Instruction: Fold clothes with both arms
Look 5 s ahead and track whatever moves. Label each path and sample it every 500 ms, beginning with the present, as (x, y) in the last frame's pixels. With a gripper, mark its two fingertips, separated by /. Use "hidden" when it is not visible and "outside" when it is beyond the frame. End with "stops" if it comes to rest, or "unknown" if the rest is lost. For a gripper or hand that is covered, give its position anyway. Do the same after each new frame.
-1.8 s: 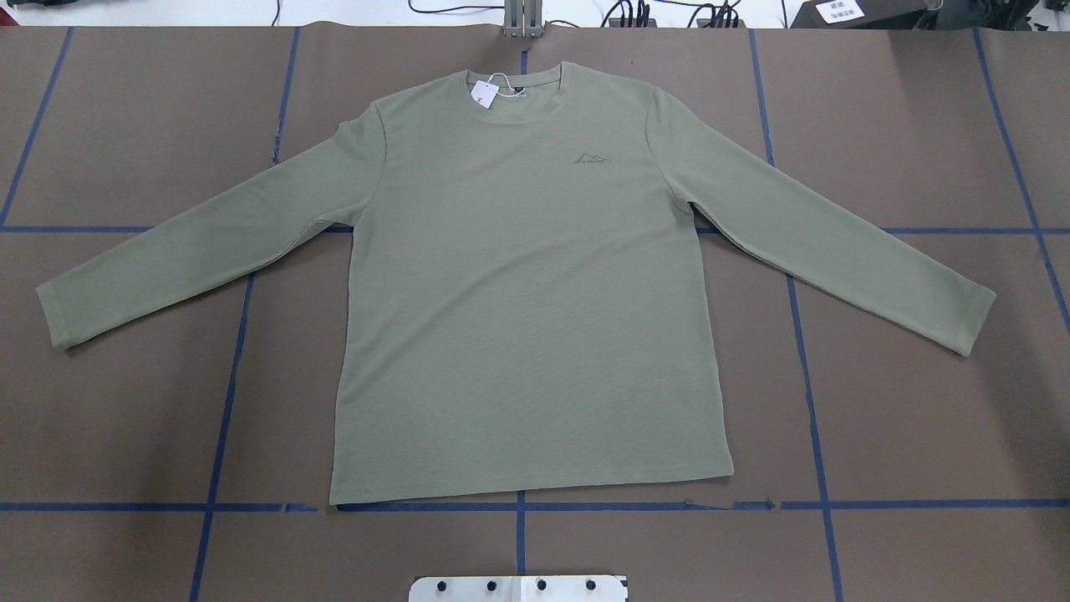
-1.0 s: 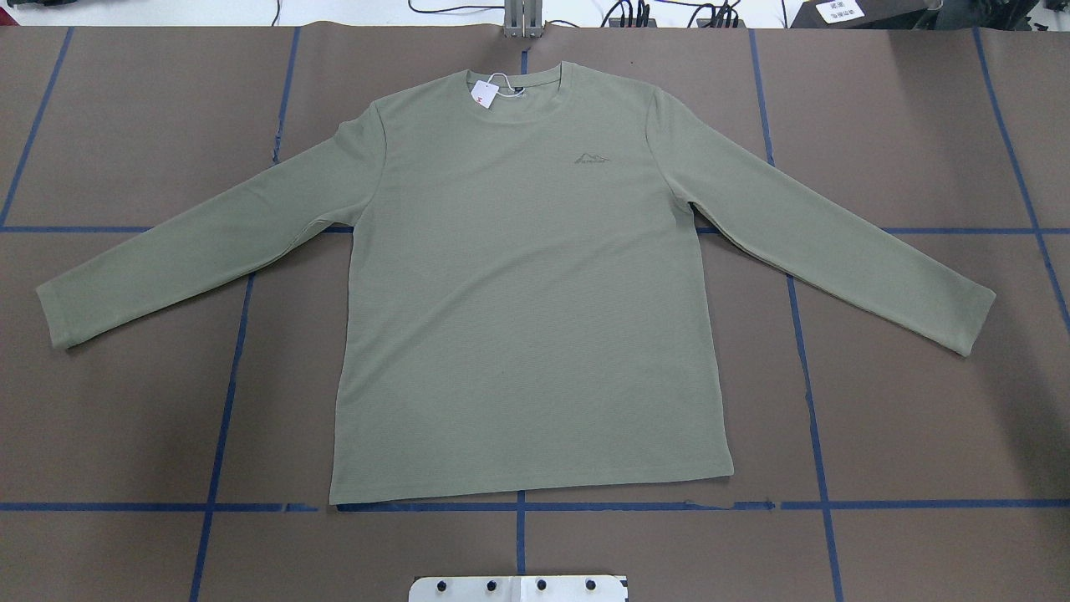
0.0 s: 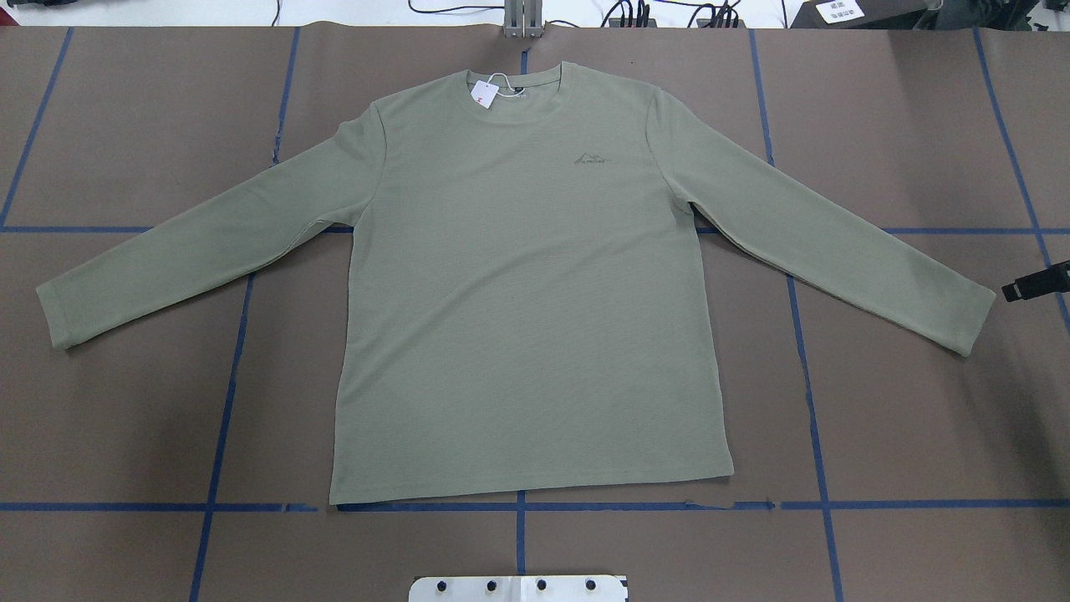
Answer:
olive green long-sleeve shirt: (522, 281) (522, 281) (522, 281) (522, 281) (522, 281) (522, 281) (520, 280) (517, 280) (514, 279) (502, 281) (489, 283)
robot's right gripper: (1010, 293)/(1064, 278) (971, 302)/(1021, 289) (961, 307)/(1011, 295) (954, 319)/(1003, 306) (951, 323)/(995, 312) (951, 322)/(983, 314) (964, 315)/(966, 315) (968, 289)/(970, 288) (901, 204)/(903, 204) (782, 145)/(785, 145) (626, 101)/(629, 101)

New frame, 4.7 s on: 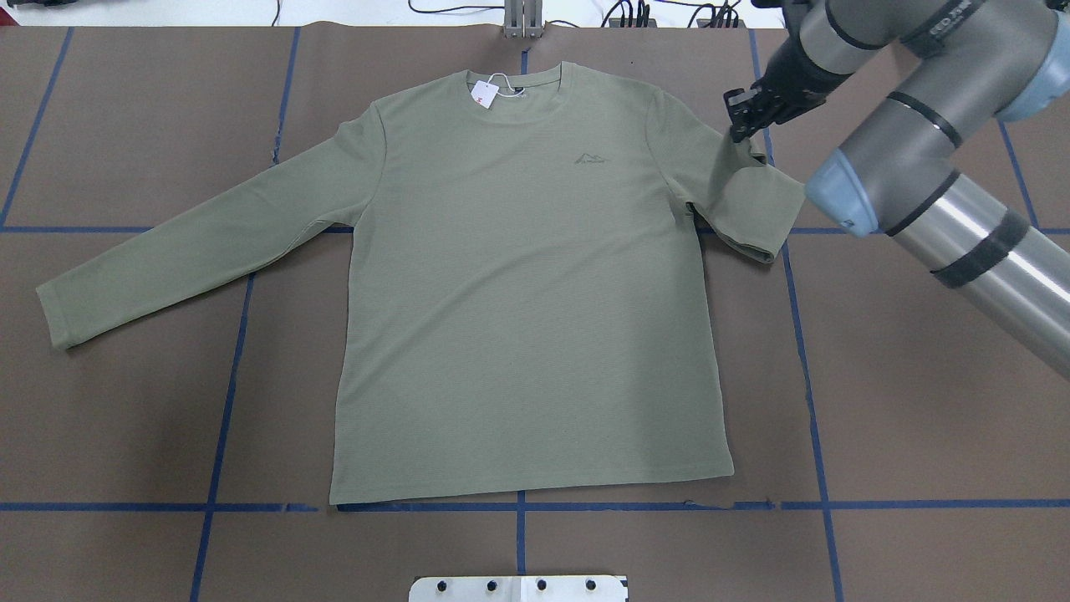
robot's left gripper: outside outside outside outside outside outside outside outside outside/(5, 212) outside/(57, 258) (16, 313)/(76, 299)
robot's right gripper: (734, 136)/(736, 136) (572, 89)/(575, 89) (445, 136)/(448, 136) (414, 191)/(417, 190) (419, 198)/(422, 197) (369, 187)/(388, 182) (336, 191)/(398, 178) (353, 195)/(418, 184) (509, 184)/(576, 181) (710, 179)/(781, 176) (818, 183)/(891, 170)

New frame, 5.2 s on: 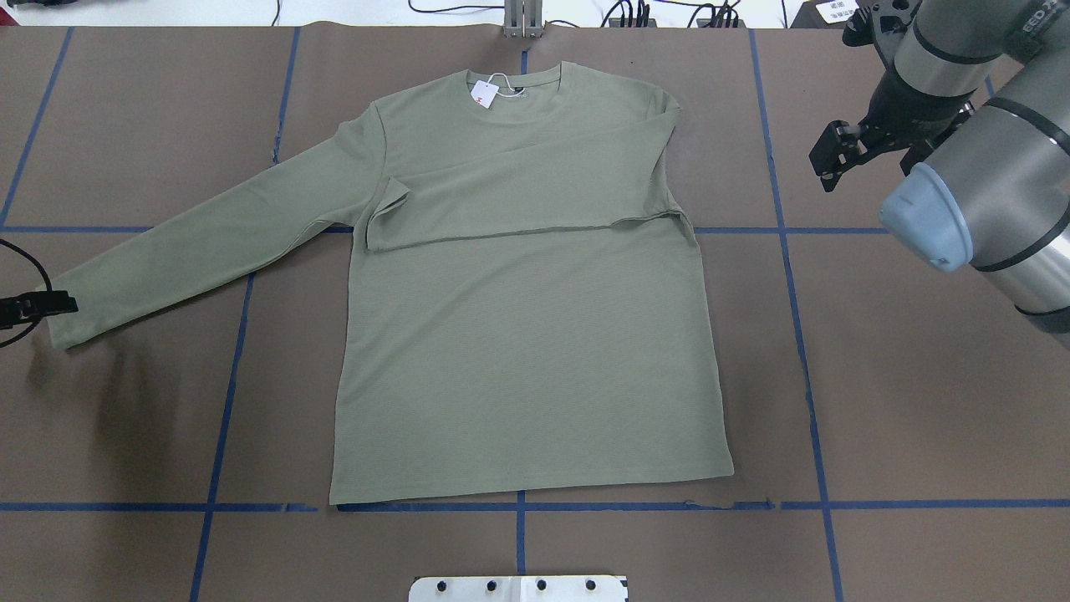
olive green long-sleeve shirt: (485, 286) (485, 286) (485, 286) (486, 286) (489, 286) (496, 285) (506, 284) (521, 288) stops
robot's left gripper: (12, 318)/(73, 304) (17, 319)/(78, 306) (30, 319)/(75, 309) (41, 316)/(71, 310) (67, 305)/(68, 305) (129, 285)/(130, 285) (251, 201)/(252, 200) (428, 116)/(429, 115) (619, 156)/(620, 156) (647, 182)/(648, 182) (673, 193)/(710, 166)
robot's right gripper: (827, 187)/(900, 172) (830, 188)/(903, 173) (831, 188)/(905, 173) (832, 188)/(907, 173) (835, 191)/(910, 176) (858, 204)/(932, 189) (943, 225)/(1017, 205) (984, 242)/(1056, 222) (982, 244)/(1053, 225) (978, 241)/(1050, 223) (972, 234)/(1042, 216)

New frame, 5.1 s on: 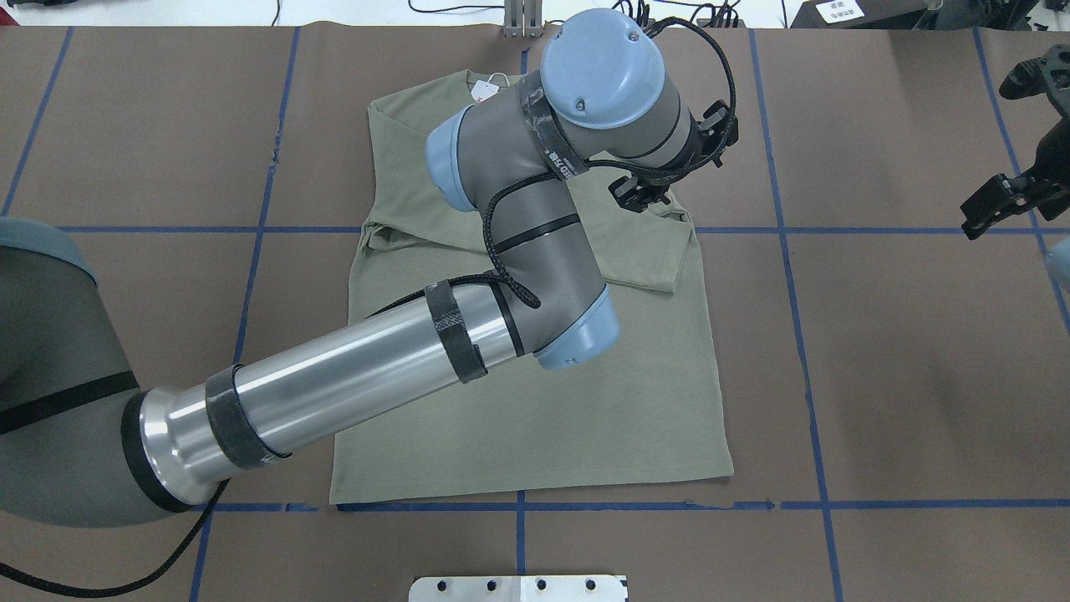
robot's left gripper: (666, 195)/(708, 165) (569, 211)/(632, 179) (425, 237)/(489, 224) (343, 258)/(410, 249) (330, 262)/(397, 254) (330, 263)/(396, 254) (330, 263)/(397, 254) (330, 263)/(396, 254) (329, 263)/(396, 255) (321, 268)/(388, 260) (306, 344)/(371, 337)
robot's right gripper: (969, 234)/(1040, 216) (940, 233)/(1007, 217) (826, 268)/(891, 261) (747, 364)/(812, 365) (701, 441)/(766, 443) (683, 458)/(747, 459) (687, 461)/(745, 462) (700, 462)/(740, 462) (708, 464)/(728, 464) (711, 461)/(714, 461) (705, 449)/(707, 449)

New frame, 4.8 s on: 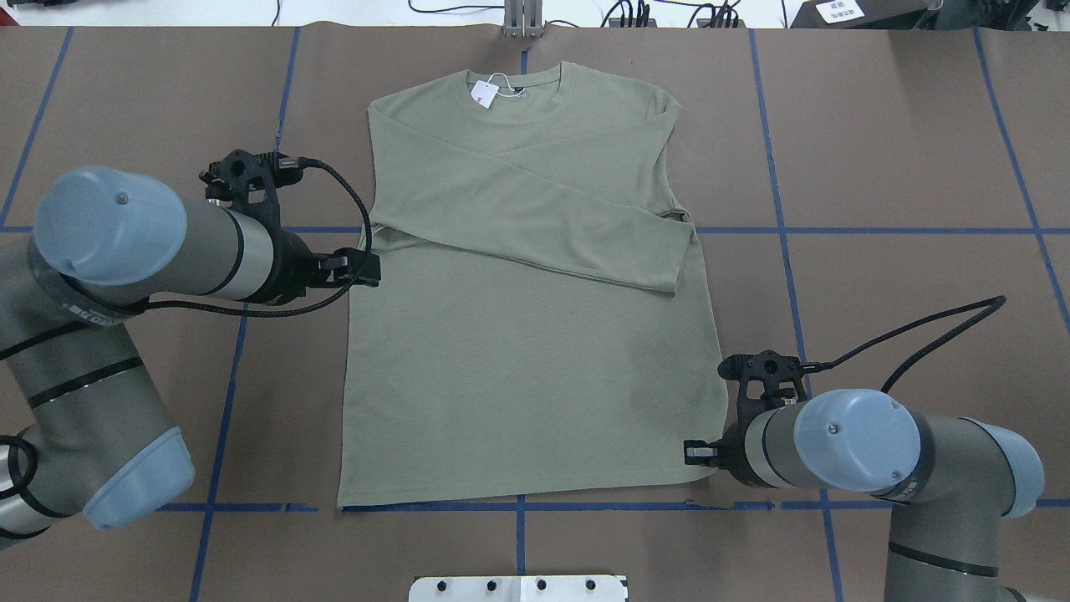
olive green long-sleeve shirt: (528, 289) (528, 289) (528, 289) (528, 289) (528, 289) (528, 290) (529, 293) (534, 324) (538, 350) (534, 330) (525, 280)
robot's left gripper: (305, 299)/(371, 291) (323, 414)/(388, 403) (322, 472)/(387, 456) (322, 487)/(385, 472) (327, 491)/(380, 478) (350, 487)/(365, 483) (360, 484)/(363, 483) (348, 518)/(352, 518) (340, 584)/(343, 583) (339, 463)/(342, 463) (315, 322)/(318, 321)
robot's right gripper: (707, 455)/(710, 455) (704, 442)/(706, 442) (704, 438)/(706, 438) (704, 436)/(706, 436) (705, 434)/(708, 434) (708, 428)/(710, 429) (711, 429)/(713, 429) (749, 472)/(751, 472) (776, 523)/(778, 523) (744, 415)/(747, 415) (699, 262)/(701, 263)

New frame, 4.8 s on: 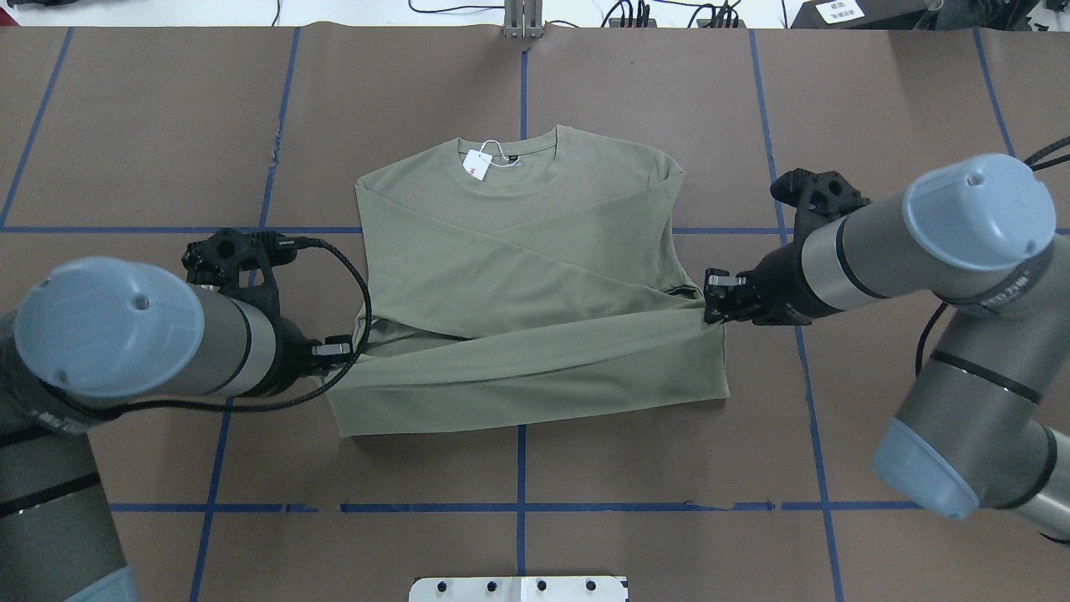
olive green long-sleeve shirt: (527, 286) (524, 272) (523, 261) (525, 253) stops
robot's left gripper: (321, 367)/(324, 366) (324, 286)/(327, 286) (335, 233)/(338, 232) (347, 186)/(349, 185) (345, 170)/(348, 170) (351, 167)/(354, 166) (353, 166)/(356, 165) (354, 162)/(358, 161) (324, 157)/(377, 144) (312, 166)/(371, 150) (311, 168)/(370, 152)
robot's right gripper: (709, 318)/(712, 319) (691, 203)/(694, 204) (677, 151)/(679, 152) (670, 148)/(672, 149) (668, 148)/(670, 149) (673, 139)/(675, 139) (667, 135)/(669, 136) (658, 134)/(665, 136) (643, 136)/(689, 152) (652, 222)/(710, 238) (675, 293)/(733, 304)

